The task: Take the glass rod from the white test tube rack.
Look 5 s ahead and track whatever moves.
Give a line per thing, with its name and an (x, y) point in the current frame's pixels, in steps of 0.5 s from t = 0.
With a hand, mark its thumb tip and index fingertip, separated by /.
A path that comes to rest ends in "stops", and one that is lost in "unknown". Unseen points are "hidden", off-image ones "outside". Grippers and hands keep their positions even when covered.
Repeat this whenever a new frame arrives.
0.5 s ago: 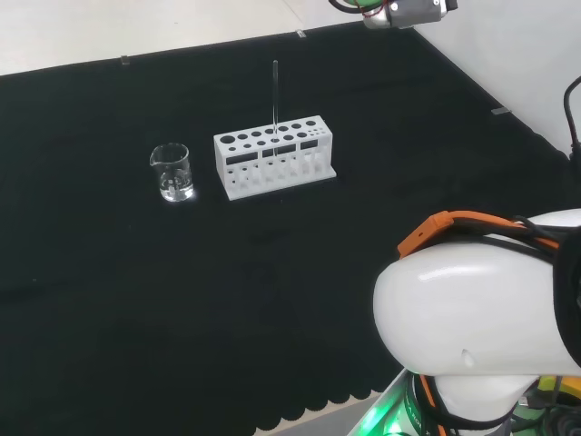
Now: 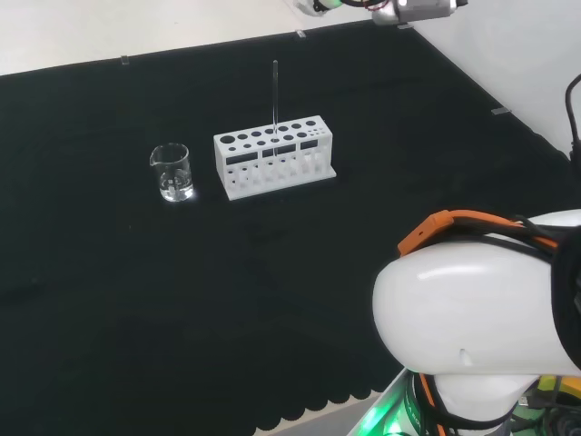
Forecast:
robot hand: (303, 6)/(310, 1) outside outside outside outside outside outside outside outside (277, 32)/(291, 18) (271, 43)/(284, 27)

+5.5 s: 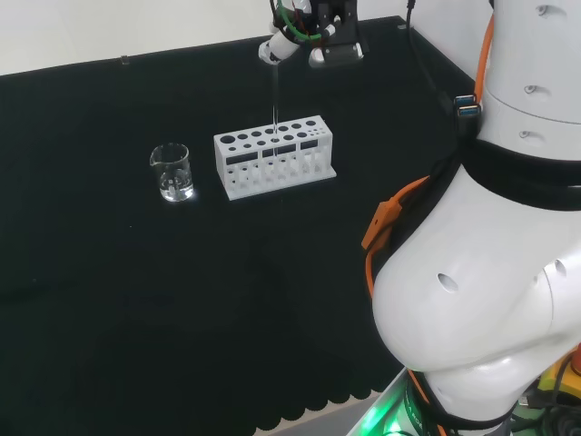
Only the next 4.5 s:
clear glass rod: (275, 111) (275, 111) (275, 111) (275, 111) (275, 111) (275, 111) (275, 111) (273, 97) (271, 80) (268, 63)
robot hand: (266, 55)/(277, 36) (261, 64)/(275, 45) (263, 74)/(271, 55) (271, 74)/(268, 64) (275, 76)/(269, 70) (277, 78)/(269, 74) (280, 81)/(270, 79) (279, 63)/(270, 62) (277, 40)/(269, 39) (275, 17)/(268, 15)

